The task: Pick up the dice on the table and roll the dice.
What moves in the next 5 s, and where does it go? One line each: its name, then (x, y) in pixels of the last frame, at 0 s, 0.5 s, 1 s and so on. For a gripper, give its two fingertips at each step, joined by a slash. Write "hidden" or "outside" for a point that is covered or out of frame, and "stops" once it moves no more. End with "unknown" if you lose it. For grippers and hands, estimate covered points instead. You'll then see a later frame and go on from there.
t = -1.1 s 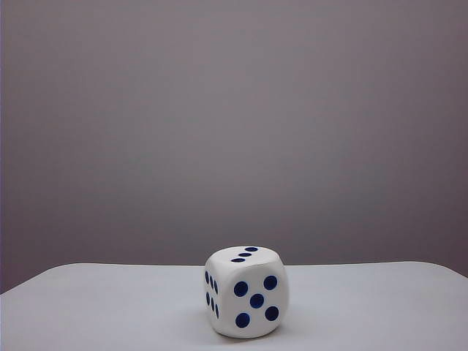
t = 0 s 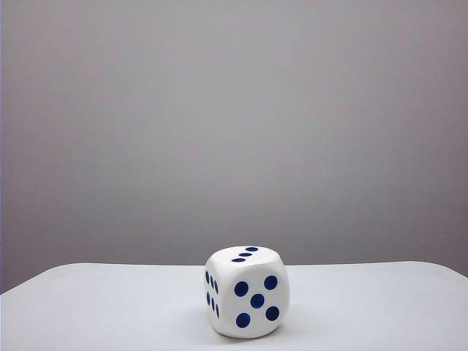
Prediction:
large white dice: (247, 292) (247, 292) (247, 292) (248, 291) (249, 288) (262, 217) (281, 252) (299, 297) (302, 299) (294, 301) (294, 301)
robot's left gripper: outside (62, 84)/(69, 81) (59, 91)/(96, 76) (81, 84)/(89, 80) (83, 87)/(91, 82) (77, 90)/(99, 78) (78, 88)/(100, 76) (90, 82)/(108, 66) (92, 92)/(102, 80) (22, 95)/(22, 95) outside
robot's right gripper: outside (347, 161)/(353, 166) (272, 200)/(310, 223) (246, 242)/(286, 266) (258, 272)/(262, 274) (269, 201)/(271, 202) (260, 27)/(285, 51) (337, 14)/(383, 33) (386, 111)/(434, 125) (381, 56)/(411, 67) (416, 32)/(423, 34)

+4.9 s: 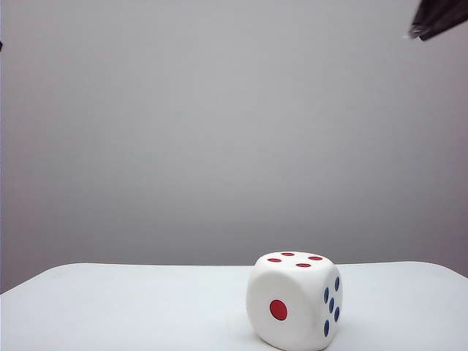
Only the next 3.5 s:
robot's right gripper: (414, 37)/(421, 38) (442, 36)/(443, 36) outside outside outside outside outside outside

